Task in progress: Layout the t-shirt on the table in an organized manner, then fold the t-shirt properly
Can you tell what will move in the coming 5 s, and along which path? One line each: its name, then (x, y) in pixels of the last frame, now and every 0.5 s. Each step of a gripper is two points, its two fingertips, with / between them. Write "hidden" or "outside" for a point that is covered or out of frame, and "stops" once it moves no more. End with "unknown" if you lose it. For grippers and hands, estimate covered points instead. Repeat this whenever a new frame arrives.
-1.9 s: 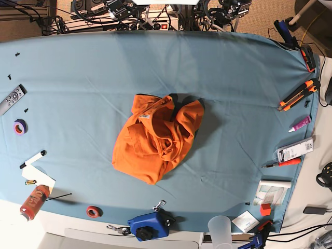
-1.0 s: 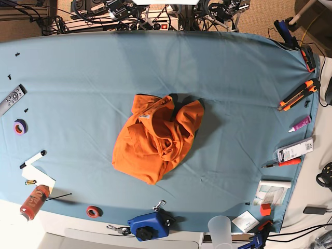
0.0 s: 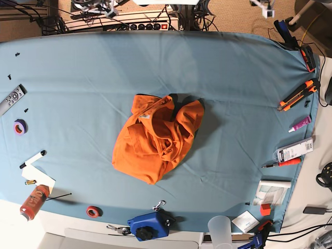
robot's left gripper: (254, 7)/(254, 7) outside outside outside (235, 30)/(235, 30) (245, 79)/(239, 76) (253, 94)/(235, 84) stops
robot's right gripper: outside outside outside (87, 10)/(86, 11) (84, 43)/(84, 44) (86, 64)/(75, 70) (123, 95)/(111, 102) (152, 107)/(140, 114) (154, 106)/(142, 114) (169, 108)/(153, 116) (161, 110)/(145, 116)

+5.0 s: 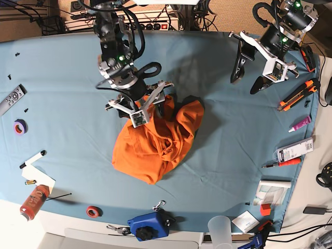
orange t-shirt: (156, 138) (156, 139) (140, 149) (130, 141) (125, 138) (122, 139) (122, 139) (133, 132) (154, 132) (162, 146) (162, 151)
robot's left gripper: (253, 94)/(235, 84) (253, 94)/(235, 84) (248, 92)/(231, 81) (194, 113)/(179, 100) (179, 130)/(164, 120) (192, 134)/(191, 134) (211, 151)/(210, 151) (241, 121)/(239, 121) (258, 145)/(257, 144) (250, 190)/(249, 189) (254, 196)/(237, 191)
robot's right gripper: (161, 110)/(145, 116) (152, 116)/(151, 117) (74, 170)/(73, 170) (35, 148)/(34, 148) (34, 148)/(33, 148) (34, 147)/(33, 147) (33, 159)/(32, 159) (37, 177)/(36, 177) (48, 163)/(47, 163) (61, 166)/(60, 165) (71, 178)/(64, 176)

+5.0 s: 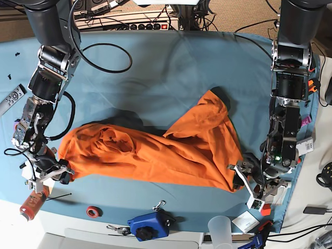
robot's left gripper: (254, 196)/(237, 191) (258, 177)/(239, 170) (287, 140)/(267, 137) (300, 143)/(280, 141) outside/(321, 143) outside/(317, 137) outside/(316, 137) outside/(314, 138) outside/(314, 138) outside/(314, 138) (317, 133)/(299, 130)
robot's right gripper: (71, 178)/(64, 176) (79, 170)/(71, 171) (104, 126)/(97, 133) (117, 127)/(111, 135) (110, 130)/(109, 131) (94, 143)/(93, 143) (111, 124)/(102, 132) (112, 124)/(103, 132) (131, 126)/(122, 134) (115, 143)/(114, 143) (93, 151)/(92, 152)

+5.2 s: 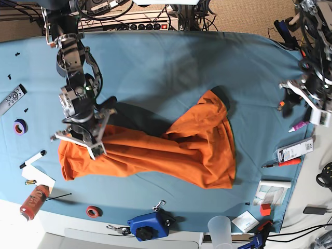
orange t-shirt: (156, 147) (152, 146) (151, 147) (151, 148) (151, 150) (144, 172) (150, 175) (151, 172) (164, 169) (160, 162) (163, 157)
robot's left gripper: (306, 124)/(287, 120) (262, 118)/(243, 113) (233, 113)/(217, 110) (215, 115)/(203, 113) (218, 125)/(217, 125) (279, 182)/(278, 181) (285, 189)/(284, 189) (290, 178)/(289, 178) (315, 154)/(314, 154) (299, 158)/(298, 157) (281, 172)/(280, 172)
robot's right gripper: (87, 139)/(86, 139) (75, 119)/(74, 119) (75, 119)/(74, 119) (75, 119)/(74, 119) (68, 136)/(67, 136) (39, 192)/(38, 192) (52, 186)/(50, 186) (49, 197)/(48, 197) (48, 207)/(47, 207) (56, 194)/(56, 194) (61, 194)/(53, 193)

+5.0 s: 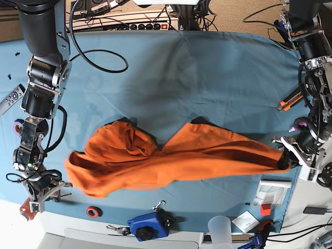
orange t-shirt: (163, 157) (173, 157) (174, 156) (174, 156) (174, 156) (174, 156) (174, 156) (174, 156) (174, 155) (175, 154) (179, 146)
robot's left gripper: (282, 172)/(281, 172) (294, 171)/(293, 170) (297, 171)/(296, 171) (297, 171)/(296, 171) (296, 172)/(295, 172) (294, 172)/(293, 172) (294, 172)/(293, 172) (294, 172)/(293, 172) (294, 172)/(293, 172) (291, 153)/(290, 153) (304, 126)/(303, 126)
robot's right gripper: (61, 195)/(52, 194) (65, 194)/(56, 195) (99, 127)/(90, 128) (112, 124)/(103, 124) (109, 122)/(109, 122) (99, 136)/(98, 136) (117, 126)/(104, 129) (129, 124)/(117, 128) (120, 124)/(120, 124) (81, 164)/(81, 164) (68, 160)/(68, 160)

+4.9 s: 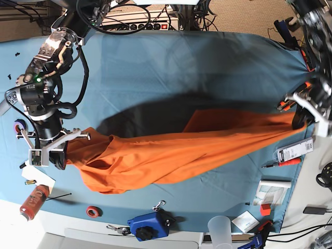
orange t-shirt: (174, 151) (192, 132) (198, 125) (200, 124) (200, 123) (200, 123) (200, 122) (200, 122) (200, 122) (201, 122) (208, 128)
robot's left gripper: (298, 132)/(297, 132) (325, 112)/(324, 112) outside outside/(331, 124) outside stops
robot's right gripper: (66, 162)/(66, 161) (62, 135)/(62, 135) (31, 160)/(31, 160) (55, 149)/(54, 149) (138, 108)/(130, 114) (137, 89)/(132, 98) (135, 92)/(135, 92) (147, 101)/(146, 101) (156, 75)/(148, 85) (167, 74)/(166, 75) (145, 103)/(144, 104)

